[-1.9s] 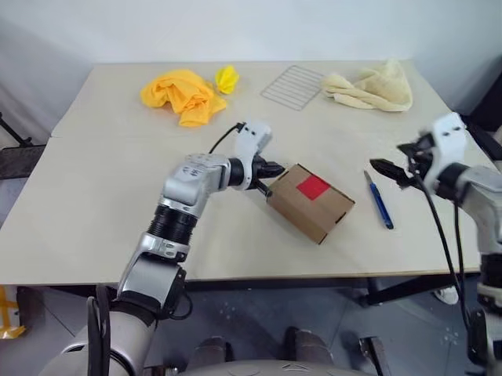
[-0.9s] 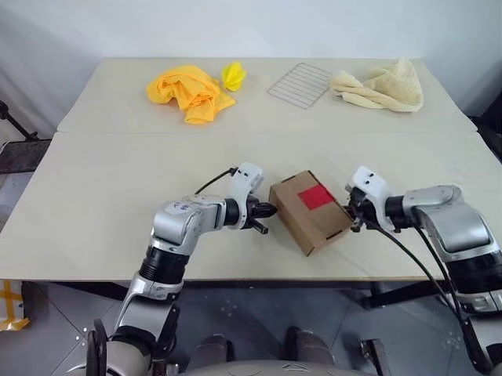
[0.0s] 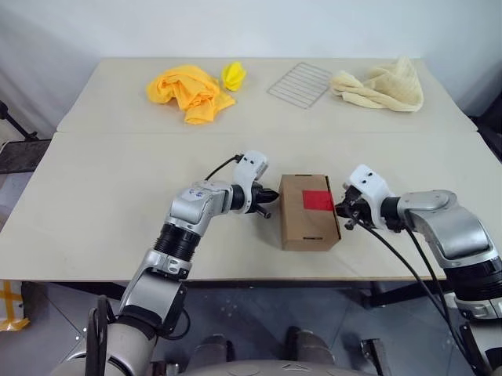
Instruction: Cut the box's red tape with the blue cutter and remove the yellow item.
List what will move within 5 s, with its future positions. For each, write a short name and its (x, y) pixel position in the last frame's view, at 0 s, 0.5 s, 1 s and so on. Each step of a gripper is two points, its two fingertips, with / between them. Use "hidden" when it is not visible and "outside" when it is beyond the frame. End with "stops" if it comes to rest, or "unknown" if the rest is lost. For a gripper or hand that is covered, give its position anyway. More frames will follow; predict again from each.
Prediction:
left gripper: (279, 195)/(278, 193) (284, 161)/(282, 158) (290, 174)/(289, 172) (297, 188)/(295, 185) (300, 196)/(299, 194) (297, 197)/(296, 195) (294, 197)/(294, 195) (292, 202)/(291, 200) (286, 208)/(286, 206) stops
right gripper: (334, 208)/(336, 206) (358, 181)/(376, 167) (351, 198)/(372, 183) (344, 215)/(369, 200) (344, 235)/(368, 215) (357, 251)/(377, 228) (356, 224)/(362, 218) (342, 220)/(345, 218) (328, 223)/(331, 222) (319, 220)/(322, 218) (314, 224)/(316, 223)

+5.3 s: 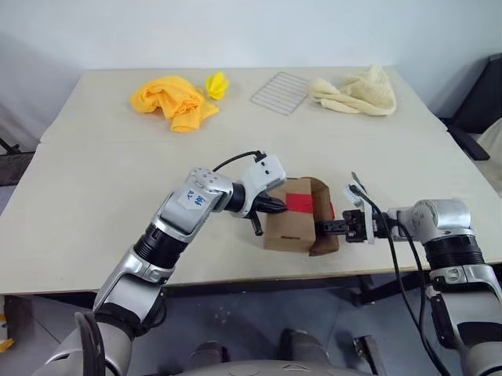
cardboard box with red tape: (302, 215) (312, 213) (322, 206) (328, 200) (333, 193) (338, 195) (342, 197) (339, 202) (341, 203) (336, 208) (329, 213)
left gripper: (288, 208)/(287, 206) (295, 206)/(294, 204) (301, 201)/(300, 199) (303, 197)/(302, 195) (304, 195)/(303, 193) (300, 198)/(299, 195) (296, 201)/(295, 198) (329, 178)/(327, 171) (320, 198)/(318, 194) (296, 210)/(294, 207) (276, 214)/(274, 212)
right gripper: (311, 227)/(313, 226) (324, 224)/(327, 222) (336, 215)/(338, 213) (342, 207)/(344, 205) (346, 199)/(349, 197) (353, 198)/(356, 195) (360, 197)/(363, 193) (357, 196)/(360, 193) (366, 197)/(369, 194) (365, 209)/(368, 203) (357, 221)/(361, 213)

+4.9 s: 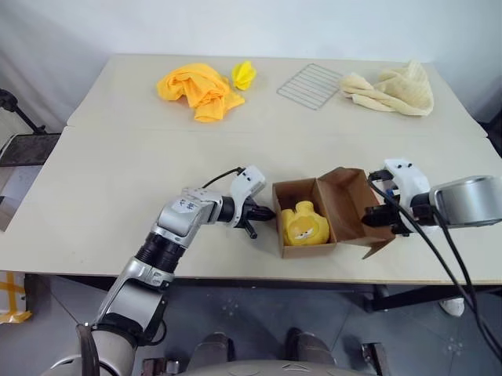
cardboard box with red tape: (329, 212) (326, 215) (343, 201) (343, 203) (343, 204) (342, 204) (344, 203) (345, 200) (341, 201) (339, 200) (337, 198)
yellow plush toy: (304, 226) (301, 222) (310, 219) (314, 222) (313, 222) (313, 222) (316, 220) (318, 207) (278, 186) (222, 177) (166, 167)
left gripper: (276, 215)/(275, 213) (275, 208)/(273, 205) (276, 208)/(275, 205) (274, 187)/(269, 180) (283, 178)/(274, 163) (320, 223)/(314, 195) (318, 233)/(314, 211) (322, 206)/(319, 195) (285, 187)/(277, 178) (230, 180)/(218, 173) (176, 174)/(158, 168)
right gripper: (361, 220)/(365, 211) (341, 222)/(345, 220) (361, 192)/(402, 172) (400, 221)/(425, 191) (436, 263)/(452, 221) (454, 281)/(474, 238) (456, 283)/(482, 239) (465, 279)/(496, 235) (458, 250)/(481, 211) (446, 219)/(461, 183) (435, 187)/(441, 156)

